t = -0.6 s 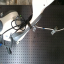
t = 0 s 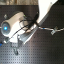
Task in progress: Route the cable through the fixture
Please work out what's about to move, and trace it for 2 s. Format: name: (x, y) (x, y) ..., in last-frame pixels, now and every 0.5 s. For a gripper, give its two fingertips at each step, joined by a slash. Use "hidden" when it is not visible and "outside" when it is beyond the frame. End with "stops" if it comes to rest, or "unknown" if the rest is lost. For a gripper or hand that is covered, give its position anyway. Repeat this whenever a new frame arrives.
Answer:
white cable with colored marks: (31, 27) (31, 26) (31, 25) (31, 25) (31, 25)
robot's right gripper: (18, 30)/(18, 29) (18, 25)/(18, 24) (18, 25)/(18, 25) (15, 23)/(16, 23) (15, 22)/(15, 22)

